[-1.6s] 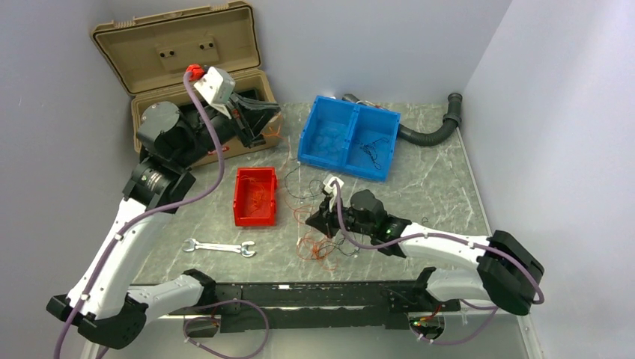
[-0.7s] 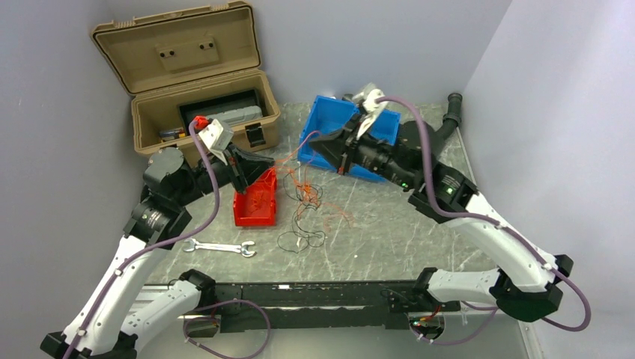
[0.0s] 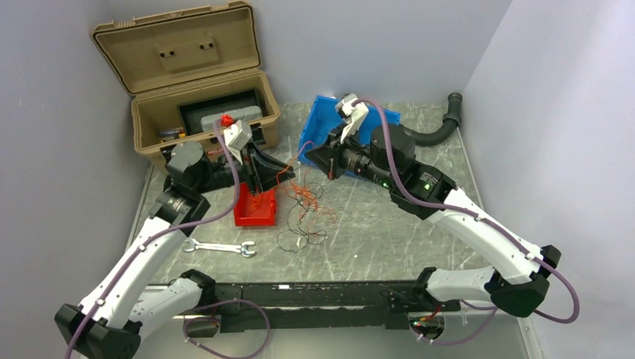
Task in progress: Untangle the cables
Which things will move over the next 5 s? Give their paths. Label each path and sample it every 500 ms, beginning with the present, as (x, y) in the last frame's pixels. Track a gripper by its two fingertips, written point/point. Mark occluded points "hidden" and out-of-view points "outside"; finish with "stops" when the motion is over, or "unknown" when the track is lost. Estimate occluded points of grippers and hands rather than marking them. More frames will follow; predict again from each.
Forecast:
long orange cable: (299, 193) (298, 196) (297, 198) (296, 200) (296, 195) (288, 187) (272, 179) (255, 168) (244, 135) (238, 129) (228, 124)
thin black cable: (303, 220) (303, 222) (303, 223) (303, 223) (303, 222) (304, 217) (308, 210) (311, 204) (311, 203) (317, 200) (343, 199)
thin orange cable: (315, 206) (313, 210) (311, 213) (310, 218) (309, 220) (325, 221) (358, 224) (389, 227) (392, 230) (396, 231) (403, 227)
robot's left gripper: (293, 168)/(294, 173) (303, 167)/(307, 177) (307, 168)/(307, 168) (307, 166)/(307, 166) (307, 164)/(307, 164) (256, 139)/(256, 139) (231, 138)/(231, 138) (237, 129)/(237, 129) (240, 116)/(240, 116) (210, 99)/(210, 99) (193, 101)/(193, 101)
robot's right gripper: (306, 153)/(306, 152) (297, 157)/(298, 156) (307, 173)/(323, 162) (314, 205)/(324, 194) (302, 199)/(305, 196) (355, 202)/(355, 202) (431, 214)/(431, 214) (376, 191)/(400, 196) (320, 209)/(344, 203) (354, 207)/(355, 207) (406, 200)/(406, 201)

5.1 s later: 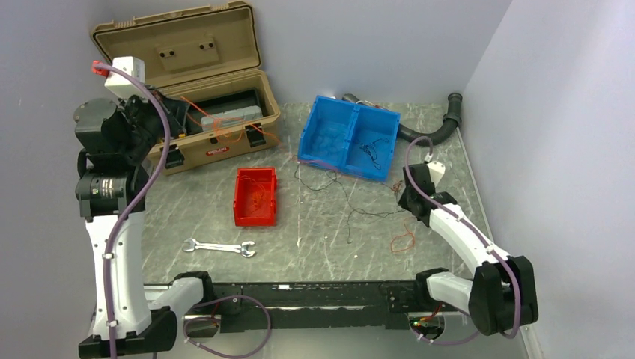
long orange cable: (226, 123) (214, 143) (223, 151) (225, 125) (222, 106) stops
robot's left gripper: (186, 100)/(186, 100) (180, 96)/(180, 96) (208, 100)/(208, 100) (213, 85)/(213, 85) (209, 49)/(209, 49) (213, 51)/(213, 51) (212, 57)/(212, 57) stops
robot's right gripper: (410, 202)/(410, 202) (400, 192)/(422, 203) (386, 179)/(410, 186) (383, 176)/(407, 182) (379, 175)/(403, 180) (287, 201)/(302, 186) (229, 200)/(243, 182) (217, 204)/(227, 189) (214, 213)/(222, 198) (241, 219)/(250, 204) (221, 209)/(229, 193)

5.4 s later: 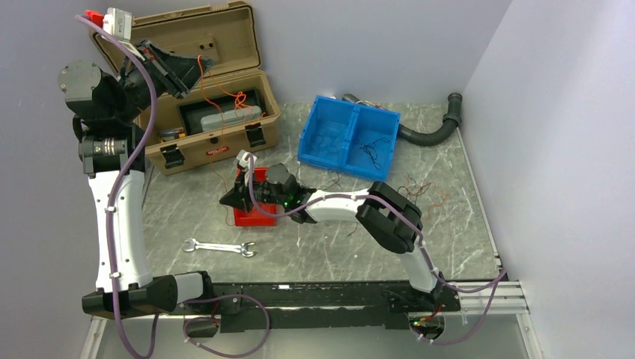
long orange cable: (223, 107) (226, 112) (236, 129) (245, 149) (253, 184) (258, 187) (262, 179) (260, 187) (261, 195) stops
robot's left gripper: (211, 59)/(211, 59) (208, 63)/(208, 63) (221, 108)/(221, 108) (239, 157)/(239, 157) (240, 169)/(240, 169) (247, 185)/(247, 185) (252, 180)/(252, 180) (245, 185)/(245, 185) (237, 186)/(249, 184) (217, 180)/(241, 177) (201, 179)/(231, 173)
robot's right gripper: (219, 202)/(220, 202) (219, 186)/(220, 186) (231, 167)/(231, 167) (243, 183)/(243, 182) (254, 190)/(254, 190) (255, 194)/(259, 193) (253, 178)/(267, 173) (261, 185)/(266, 183) (254, 195)/(256, 194) (261, 199)/(262, 198) (262, 200)/(263, 200)

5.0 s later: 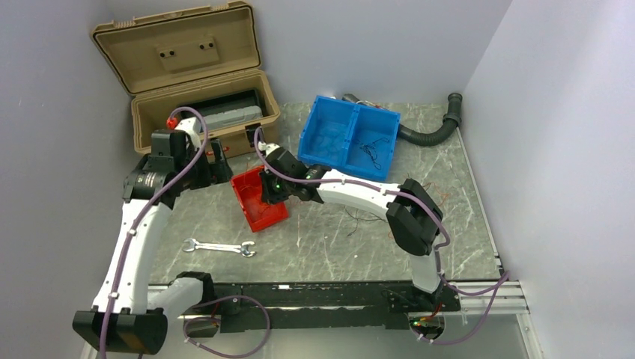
robot's left gripper: (202, 179)/(232, 173) (238, 176)/(250, 163) (249, 170)/(251, 166) (232, 165)/(232, 165) (231, 173)/(231, 173) (251, 183)/(251, 183) (257, 183)/(257, 183) (254, 186)/(254, 186) (247, 179)/(247, 179) (241, 177)/(248, 173) (231, 176)/(253, 168)
robot's right gripper: (262, 200)/(263, 200) (261, 200)/(261, 200) (260, 201)/(261, 201) (267, 209)/(277, 203) (276, 203)/(288, 194) (276, 230)/(287, 219) (276, 236)/(285, 226) (271, 218)/(271, 218) (260, 194)/(260, 194) (260, 205)/(267, 202) (269, 188)/(285, 180)

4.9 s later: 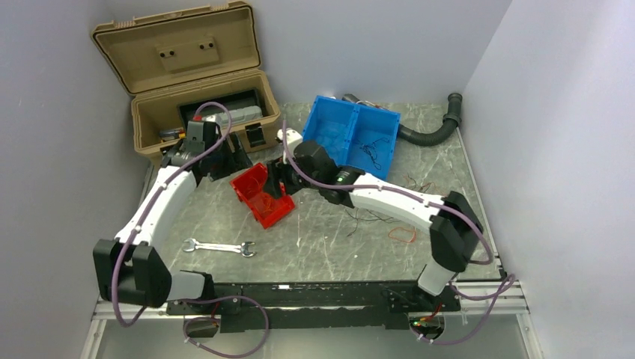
red plastic bin: (263, 195) (266, 195) (266, 195) (256, 195) (234, 195) (228, 195) stops
long orange cable: (265, 200) (268, 201) (268, 201) (258, 201) (235, 200) (229, 199) stops
thin black cable: (354, 200) (354, 200) (354, 200) (354, 200) (354, 200) (357, 201) (358, 198) (350, 177) (334, 170) (322, 179) (318, 186)
thin orange cable: (411, 220) (411, 220) (411, 220) (411, 220) (411, 220) (411, 220) (411, 220) (399, 207) (374, 202) (359, 206) (358, 207)
robot's left gripper: (231, 173)/(252, 165) (272, 192)/(296, 192) (314, 190)/(338, 190) (280, 207)/(305, 204) (279, 201)/(304, 203) (351, 196)/(369, 206) (337, 222)/(337, 222) (300, 173)/(312, 177) (285, 145)/(307, 159) (300, 132)/(317, 150) (330, 153)/(330, 153)
robot's right gripper: (264, 188)/(279, 180) (329, 191)/(357, 186) (375, 183)/(406, 189) (374, 194)/(404, 199) (390, 192)/(416, 206) (405, 204)/(419, 218) (404, 209)/(404, 209) (393, 142)/(393, 142) (358, 113)/(358, 113) (342, 142)/(343, 142) (330, 157)/(336, 153)

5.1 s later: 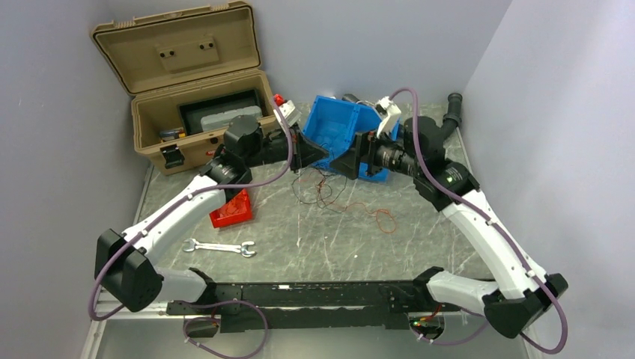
thin black cable: (317, 187) (311, 190) (309, 193) (307, 193) (296, 192) (275, 190) (274, 187) (275, 190) stops
thin orange cable: (357, 207) (351, 205) (348, 204) (345, 205) (347, 202) (355, 195) (314, 187) (304, 188) (312, 190) (314, 190) (320, 189)
robot's left gripper: (328, 153)/(328, 153) (313, 158)/(313, 158) (309, 159)/(309, 159) (307, 160)/(307, 160) (254, 148)/(254, 148) (235, 152)/(235, 152) (261, 151)/(261, 151) (266, 154)/(266, 154) (268, 156)/(268, 156) (269, 158)/(269, 158) (262, 156)/(262, 156)
robot's right gripper: (331, 163)/(350, 156) (365, 188)/(391, 199) (366, 209)/(394, 216) (362, 213)/(374, 215) (432, 197)/(432, 198) (466, 202)/(467, 204) (345, 191)/(368, 186) (310, 174)/(328, 169) (284, 159)/(294, 176) (257, 178)/(261, 186) (326, 165)/(326, 166)

